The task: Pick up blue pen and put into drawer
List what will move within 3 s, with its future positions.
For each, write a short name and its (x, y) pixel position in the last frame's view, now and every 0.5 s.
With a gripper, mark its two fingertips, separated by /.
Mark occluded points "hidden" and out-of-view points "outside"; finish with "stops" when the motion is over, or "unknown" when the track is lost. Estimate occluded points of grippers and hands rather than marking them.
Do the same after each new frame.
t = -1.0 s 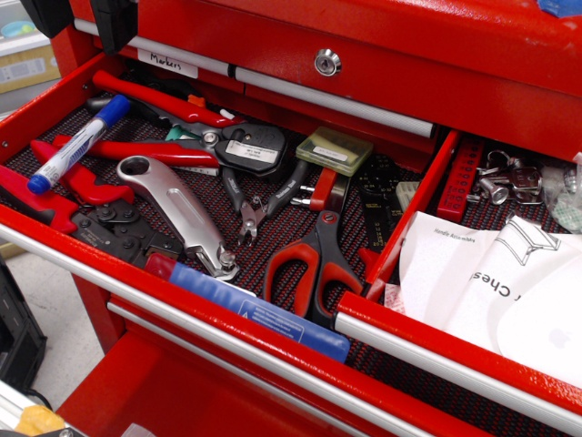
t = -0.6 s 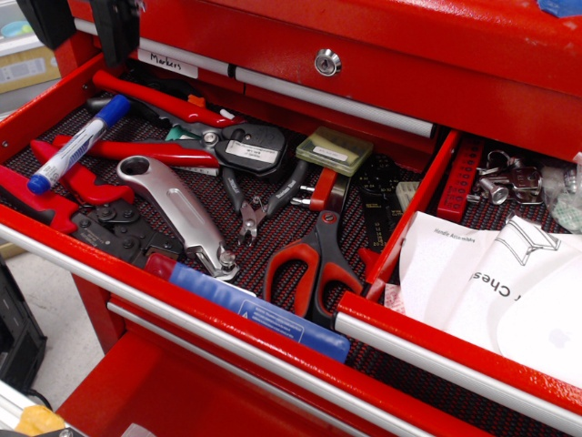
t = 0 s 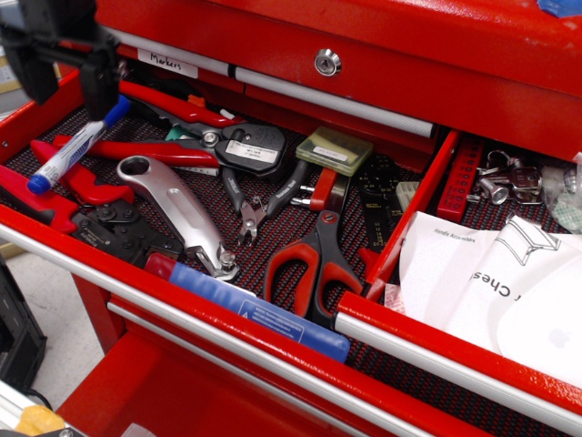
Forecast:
blue and white marker pen: (79, 144) (79, 144) (78, 146) (122, 136) (246, 104) (494, 86) (498, 203)
black robot gripper: (42, 103)/(98, 119) (32, 139)/(81, 154) (40, 168)/(70, 179) (84, 159)/(105, 171) (200, 137)/(225, 153) (430, 93)/(465, 134) (516, 106)/(566, 148)

